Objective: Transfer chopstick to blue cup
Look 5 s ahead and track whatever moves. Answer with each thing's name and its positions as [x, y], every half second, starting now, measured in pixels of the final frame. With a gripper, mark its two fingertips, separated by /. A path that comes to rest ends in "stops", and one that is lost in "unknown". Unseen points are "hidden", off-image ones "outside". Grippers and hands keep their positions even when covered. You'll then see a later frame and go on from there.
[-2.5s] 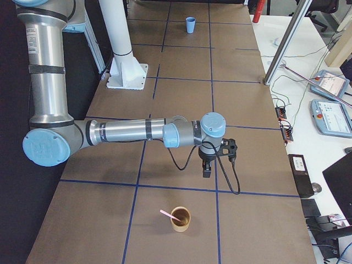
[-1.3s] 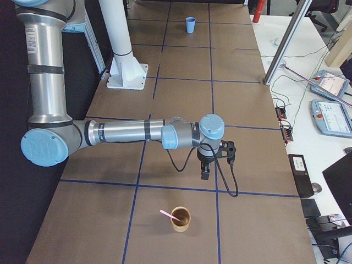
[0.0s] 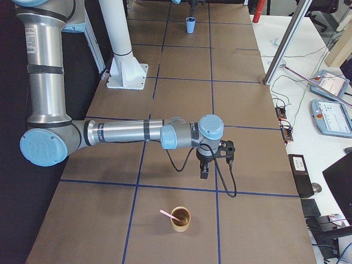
blue cup: [190, 25] [190, 25] [191, 36] [191, 50] [191, 63] [190, 69] [188, 73] stops
robot's left gripper: [189, 15]/[188, 20] [188, 19]/[188, 21] [194, 22]/[194, 22] [194, 40]/[195, 41] [189, 59]/[189, 59] [186, 67]/[187, 67] [186, 68]/[186, 69] [189, 57]/[192, 61] [193, 47]/[197, 51] stops
robot's right gripper: [204, 157]/[203, 175] [203, 154]/[203, 172] [203, 152]/[204, 170] [202, 153]/[203, 171] [201, 154]/[202, 173] [201, 155]/[201, 173] [201, 155]/[201, 173] [195, 163]/[195, 181] [186, 181]/[185, 201] [176, 199]/[172, 220] [168, 205]/[163, 224]

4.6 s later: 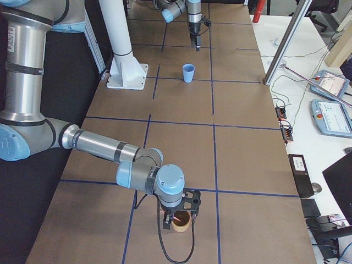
pink chopstick: [173, 217] [173, 217] [176, 210] [180, 197] [184, 183] [190, 142] [196, 101] [197, 66] [193, 58] [191, 62] [190, 66]
robot's left gripper: [193, 47]/[197, 51] [192, 47]/[197, 51] [191, 48]/[196, 52] [191, 48]/[196, 51] [191, 47]/[196, 50] [193, 46]/[197, 48] [195, 42]/[199, 45] [197, 39]/[201, 41] [196, 37]/[201, 40] stops
robot's right gripper: [173, 202]/[169, 222] [167, 207]/[163, 221] [167, 213]/[166, 215] [169, 205]/[169, 208] [170, 174]/[170, 176] [174, 137]/[174, 139] [190, 90]/[190, 92] [193, 56]/[193, 58] [190, 48]/[189, 49] [187, 49]/[187, 50] [186, 57]/[186, 58]

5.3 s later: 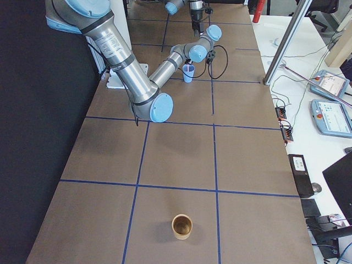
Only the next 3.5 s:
robot's left gripper: [195, 37]/[200, 39] [195, 37]/[200, 39] [195, 33]/[198, 36] [198, 14]/[198, 18] outside outside stops
robot's right gripper: [187, 61]/[186, 63] [192, 57]/[188, 68] [202, 71]/[197, 83] [208, 102]/[206, 116] [199, 144]/[201, 162] [186, 168]/[189, 189] stops

